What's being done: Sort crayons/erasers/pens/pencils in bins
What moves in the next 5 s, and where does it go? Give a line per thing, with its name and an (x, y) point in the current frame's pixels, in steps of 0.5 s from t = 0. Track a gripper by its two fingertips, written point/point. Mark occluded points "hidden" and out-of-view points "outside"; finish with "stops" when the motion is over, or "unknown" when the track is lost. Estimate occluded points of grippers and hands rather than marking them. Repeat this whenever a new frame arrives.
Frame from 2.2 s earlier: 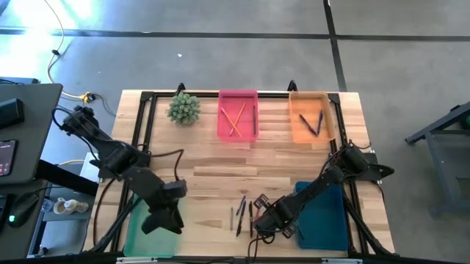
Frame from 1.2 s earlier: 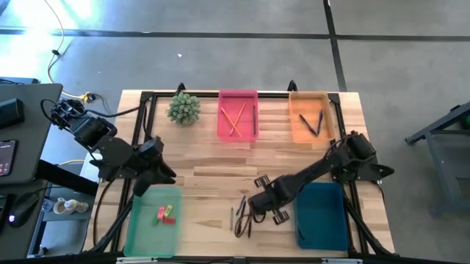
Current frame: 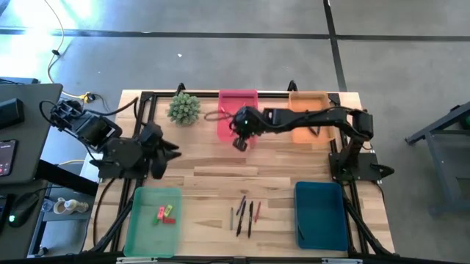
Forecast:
pink pencil: hidden (238, 109) (237, 115) (236, 118) (234, 122) stops
robot's left gripper: (180, 149)/(182, 154) (179, 119)/(183, 123) (192, 120)/(195, 126) (202, 125)/(203, 130) (203, 126)/(205, 132) (201, 138)/(204, 142) (201, 153)/(206, 158) (210, 166)/(215, 169) (220, 177)/(224, 180) (225, 190)/(229, 194) (223, 192)/(229, 196)
robot's right gripper: (235, 132)/(235, 132) (239, 111)/(239, 111) (240, 117)/(240, 117) (242, 119)/(243, 118) (241, 120)/(246, 117) (251, 118)/(256, 113) (259, 138)/(262, 131) (262, 158)/(264, 150) (273, 166)/(275, 158) stops

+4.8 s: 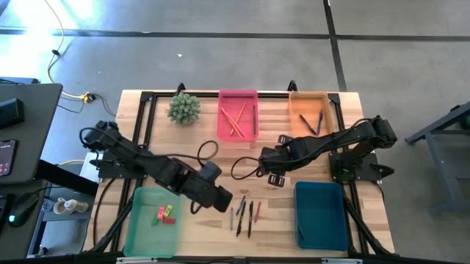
gray crayon: (231, 219) hidden hidden hidden hidden hidden hidden hidden hidden hidden (253, 202)
robot's left gripper: (221, 191)/(227, 195) (224, 195)/(230, 199) (223, 205)/(229, 208) (227, 212)/(233, 215) (229, 215)/(232, 217) (226, 217)/(226, 217) (225, 214)/(225, 215) (224, 215)/(224, 215) (227, 220)/(227, 220) (230, 214)/(230, 214) (248, 205)/(248, 205)
robot's right gripper: (273, 166)/(275, 158) (270, 166)/(272, 158) (268, 166)/(270, 158) (267, 166)/(269, 158) (266, 166)/(269, 158) (267, 166)/(269, 158) (276, 160)/(278, 152) (285, 153)/(287, 145) (297, 173)/(297, 164) (302, 185)/(303, 176) (296, 201)/(297, 192)

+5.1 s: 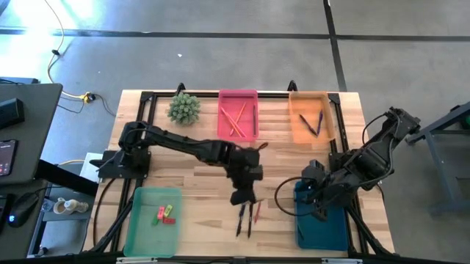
gray crayon: (253, 202) (269, 191) (278, 186) (281, 184) (282, 182) hidden hidden hidden hidden hidden hidden
robot's left gripper: (254, 202)/(254, 202) (272, 191)/(272, 191) (281, 186)/(281, 186) (283, 183)/(283, 184) (284, 182)/(283, 182) (283, 173)/(282, 179) (275, 165)/(275, 169) (262, 168)/(263, 172) (256, 174)/(256, 177) (244, 174)/(245, 176) (226, 183)/(226, 184)
robot's right gripper: (295, 200)/(295, 191) (288, 192)/(290, 183) (284, 184)/(287, 176) (282, 177)/(283, 174) (282, 176)/(283, 175) (287, 179)/(287, 178) (303, 177)/(303, 176) (312, 183)/(312, 183) (318, 195)/(318, 195) (318, 219)/(318, 219) (322, 225)/(321, 225)

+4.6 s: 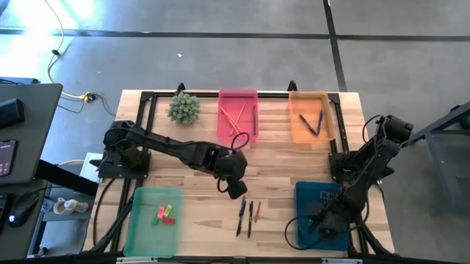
robot's left gripper: (241, 176)/(241, 177) (222, 185)/(222, 186) (208, 187)/(208, 188) (196, 177)/(198, 179) (192, 168)/(193, 172) (186, 157)/(188, 160) (186, 148)/(187, 150) (186, 145)/(188, 147) stops
robot's right gripper: (318, 223)/(318, 223) (322, 226)/(322, 225) (318, 226)/(318, 221) (305, 221)/(307, 215) (281, 201)/(284, 196) (266, 189)/(270, 183) (252, 195)/(257, 191) (246, 203)/(253, 201) (246, 207)/(253, 206) (247, 209)/(253, 209) (248, 210)/(255, 210)

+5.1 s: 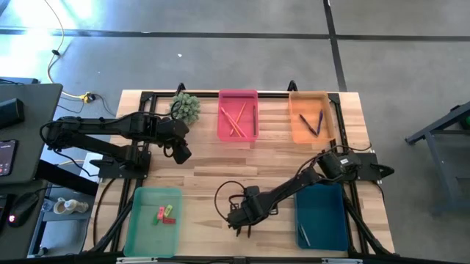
black pen: (250, 219) (253, 219) (253, 217) hidden hidden hidden hidden (322, 117) (318, 118) (314, 120) (312, 123)
robot's left gripper: (186, 143)/(187, 145) (186, 143)/(187, 145) (186, 144)/(187, 146) (186, 144)/(187, 146) (186, 145)/(188, 147) (195, 142)/(196, 144) (210, 136)/(212, 137) (216, 139)/(218, 140) (216, 139)/(218, 140) (215, 138)/(219, 140) (215, 140)/(220, 144)
robot's right gripper: (249, 210)/(254, 209) (252, 209)/(253, 209) (252, 206)/(253, 206) (254, 191)/(255, 190) (270, 167)/(271, 167) (307, 129)/(308, 129) (330, 107)/(331, 107) (325, 104)/(326, 103) (318, 110)/(319, 109) (314, 111)/(315, 111) (309, 116)/(313, 115)

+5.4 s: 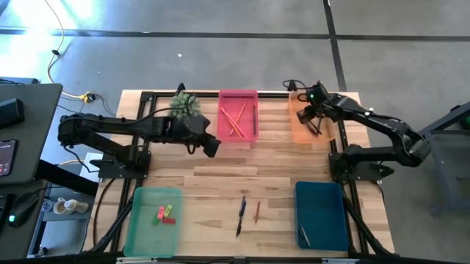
robot's left gripper: (215, 139)/(220, 142) (214, 132)/(219, 137) (207, 132)/(212, 136) (206, 147)/(211, 152) (215, 157)/(219, 163) (215, 163)/(221, 169) (219, 178)/(225, 182) (219, 191)/(226, 195) (237, 194)/(243, 198) (241, 194)/(247, 198) (241, 195)/(246, 199)
robot's right gripper: (308, 111)/(313, 108) (308, 106)/(313, 103) (304, 110)/(310, 108) (298, 120)/(303, 118) (296, 128)/(301, 126) (300, 132)/(305, 129) stops

